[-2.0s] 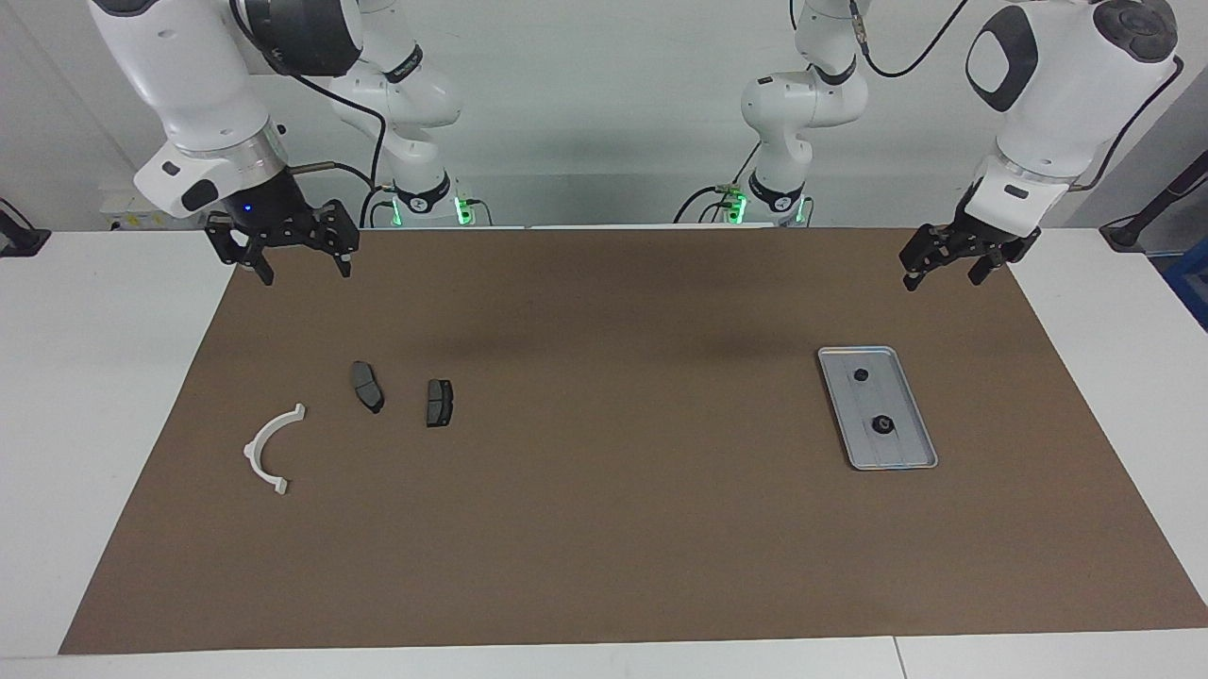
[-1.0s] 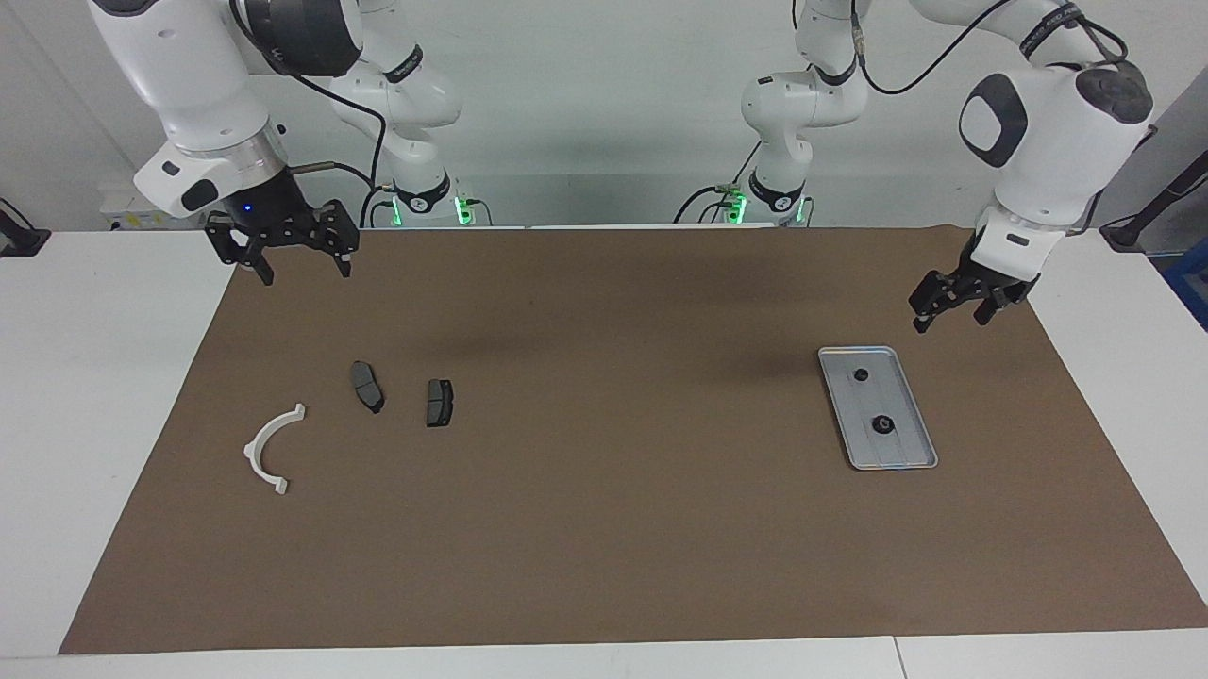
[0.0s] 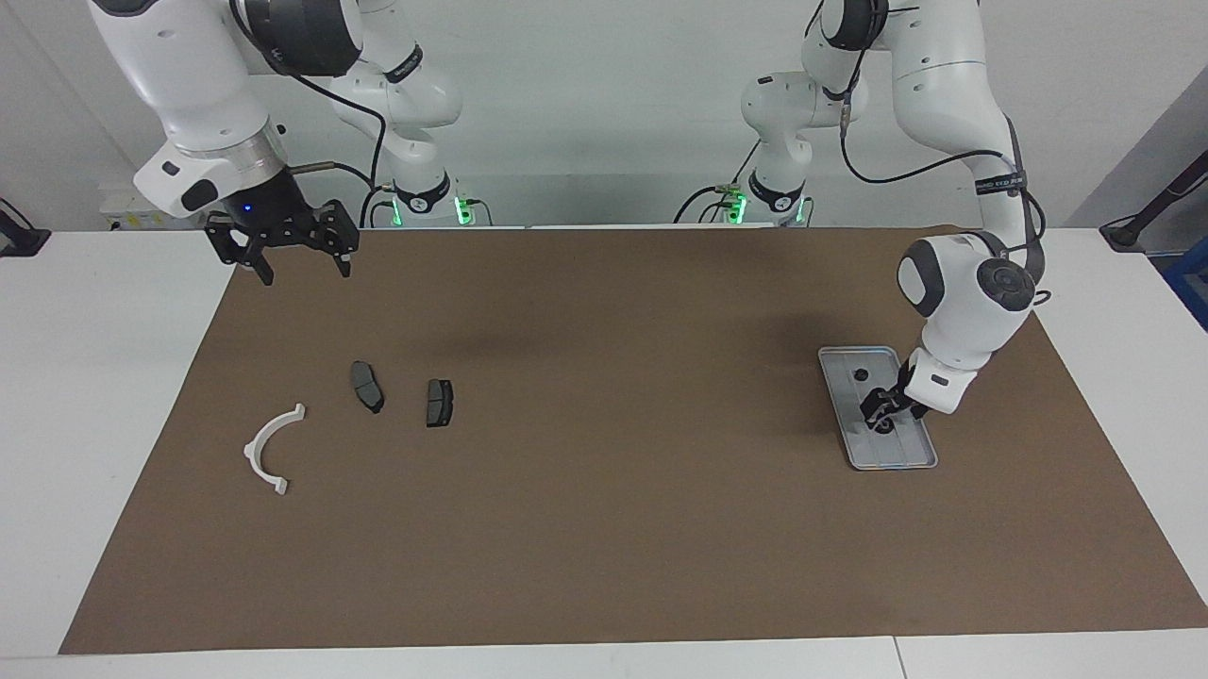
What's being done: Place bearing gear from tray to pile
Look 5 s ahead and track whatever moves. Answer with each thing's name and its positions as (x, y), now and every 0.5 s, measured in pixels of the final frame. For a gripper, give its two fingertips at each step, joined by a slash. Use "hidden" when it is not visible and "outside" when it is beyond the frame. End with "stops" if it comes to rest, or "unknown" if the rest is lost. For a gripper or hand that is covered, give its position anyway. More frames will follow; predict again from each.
larger black bearing gear: (881, 424) (881, 424) (881, 424) (817, 421) (736, 416) (674, 411) stops
robot's left gripper: (874, 424)/(916, 415) (871, 427)/(913, 417) (869, 429)/(905, 420) (875, 429)/(892, 424) (755, 425)/(772, 416) (660, 418)/(676, 409) (660, 416)/(675, 407) (683, 417)/(725, 395) (840, 374)/(889, 366) (844, 374)/(885, 369) (857, 373)/(890, 368)
robot's right gripper: (272, 280)/(344, 273) (271, 280)/(342, 273) (269, 280)/(340, 273) (269, 280)/(340, 273) (269, 280)/(340, 273) (268, 279)/(340, 273) (269, 279)/(341, 272) (276, 279)/(348, 272) (450, 292)/(513, 296) (586, 341)/(639, 353) (630, 385)/(679, 401)

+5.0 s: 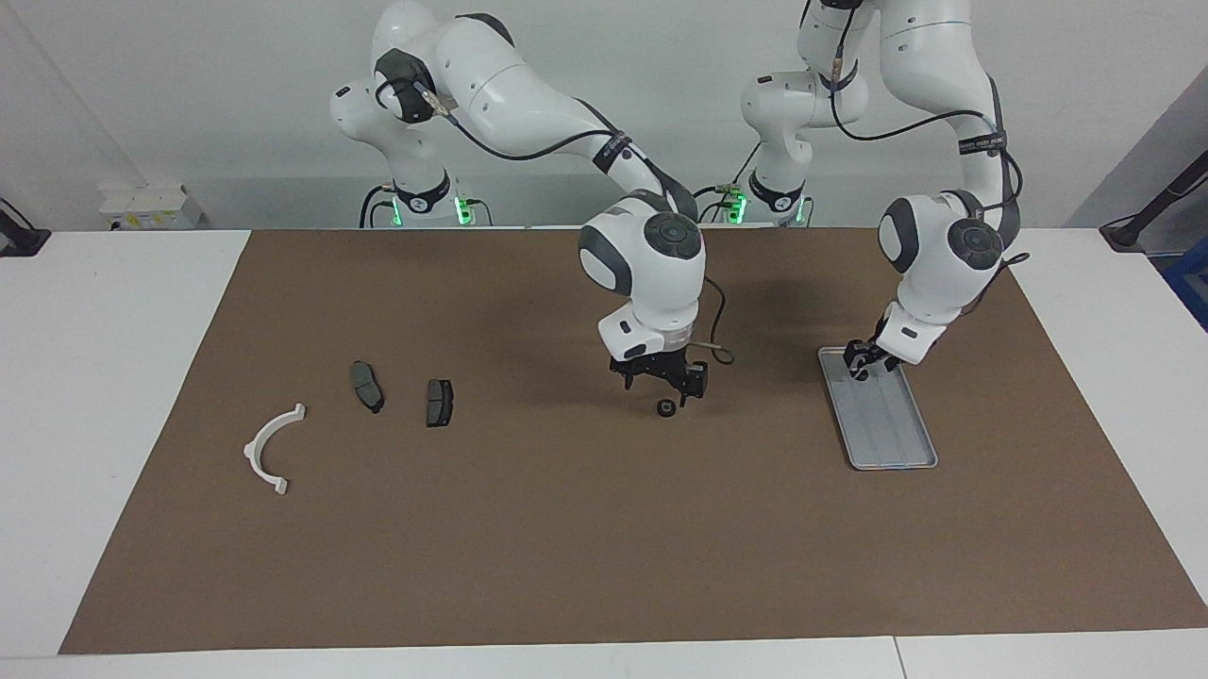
larger black bearing gear: (666, 407) (666, 407) (666, 407) (666, 407) (670, 407) (655, 413) (568, 419) (425, 435) (349, 469) (358, 496) (362, 498)
smaller black bearing gear: (861, 373) (861, 373) (861, 373) (861, 373) (861, 373) (861, 371) (839, 366) (749, 385) (664, 415) stops
robot's left gripper: (856, 374)/(889, 368) (854, 376)/(882, 370) (854, 378)/(883, 372) (853, 379)/(882, 373) (855, 379)/(878, 374) (859, 379)/(871, 376) (868, 362)/(879, 359) (719, 385)/(730, 380) (668, 426)/(678, 420) (669, 428)/(698, 413) (832, 334)/(881, 312)
robot's right gripper: (631, 388)/(681, 404) (645, 400)/(693, 415) (647, 399)/(695, 413) (642, 402)/(690, 417) (658, 407)/(683, 415) (662, 408)/(680, 414) (568, 424)/(589, 427) (395, 433)/(420, 428) (340, 481)/(364, 475) (348, 500)/(370, 496) (350, 501)/(375, 496)

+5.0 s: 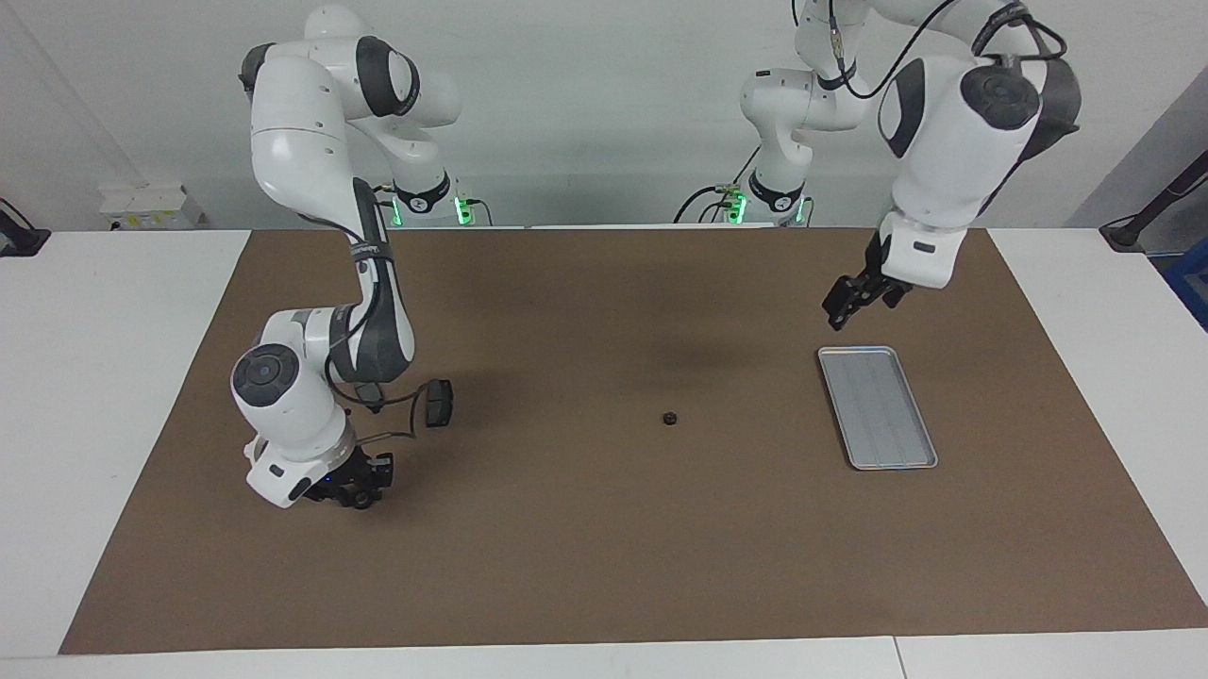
robot's left gripper: (840, 325)/(889, 303) (891, 295)/(947, 283) (900, 295)/(955, 283) stops
robot's right gripper: (348, 501)/(377, 496) (360, 479)/(419, 470) (510, 387)/(567, 396) (602, 349)/(654, 363) (629, 375)/(676, 389) (640, 388)/(688, 402) (641, 399)/(682, 411) (645, 404)/(680, 414) (647, 410)/(682, 421) (652, 419)/(676, 426) (657, 422)/(673, 427)

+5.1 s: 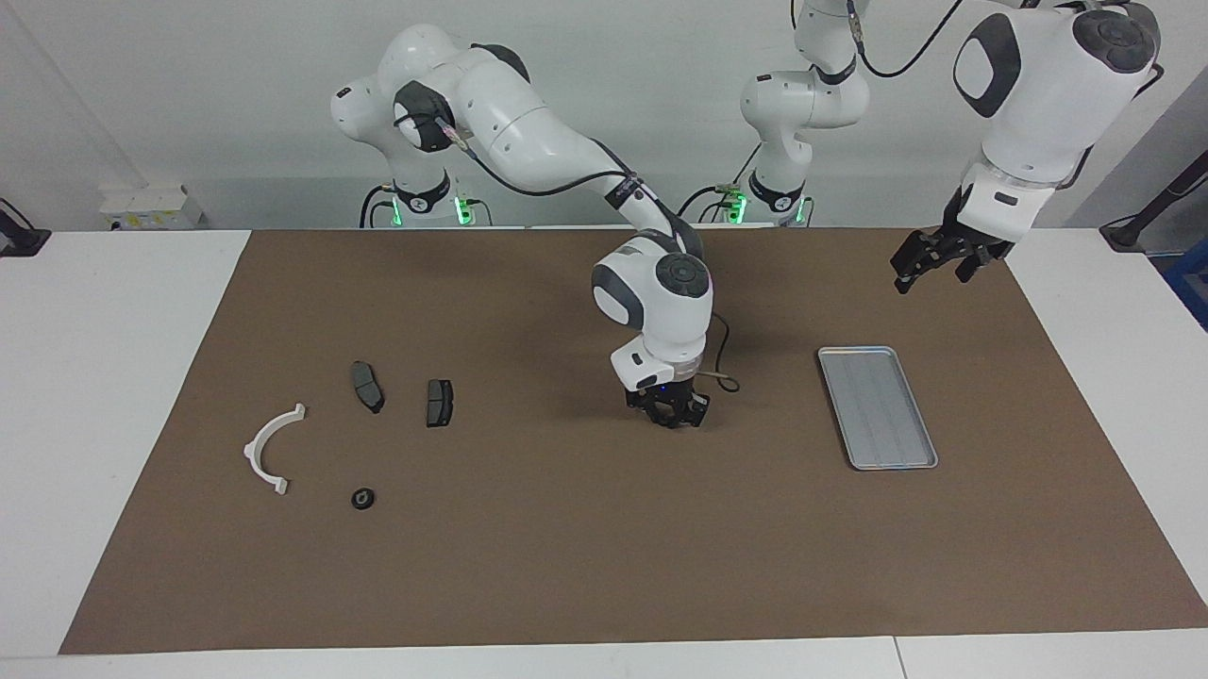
smaller black bearing gear: (668, 419) (592, 448) (434, 499) (412, 523) stops
robot's right gripper: (656, 423)/(672, 428) (577, 452)/(595, 455) (429, 505)/(450, 502) (407, 531)/(426, 528) (407, 528)/(430, 524) (388, 525)/(447, 515) (360, 490)/(424, 481) (318, 413)/(388, 406) (263, 340)/(338, 324) (251, 281)/(327, 270) (254, 267)/(328, 258)

